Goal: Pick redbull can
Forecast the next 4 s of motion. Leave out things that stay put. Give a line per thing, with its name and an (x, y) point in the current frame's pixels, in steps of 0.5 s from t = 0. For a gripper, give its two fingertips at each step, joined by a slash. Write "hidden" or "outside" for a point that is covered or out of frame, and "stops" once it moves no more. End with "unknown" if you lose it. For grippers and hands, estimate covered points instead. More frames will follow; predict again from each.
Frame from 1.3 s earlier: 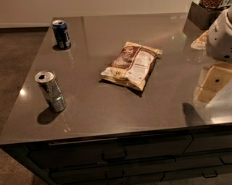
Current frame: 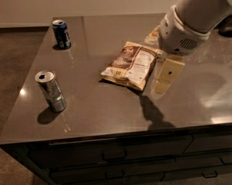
silver Red Bull can: (51, 91) (51, 91) (51, 91) (51, 91) (51, 91) (51, 91) (52, 86) (51, 78) (47, 63)
robot gripper: (156, 96)/(146, 41) (124, 98)/(109, 46) (96, 102)/(78, 54) (74, 105)/(58, 62) (63, 101)/(51, 67) (52, 98)/(45, 72) (49, 89)/(45, 68) (48, 78)/(44, 58) (43, 62)/(40, 40)

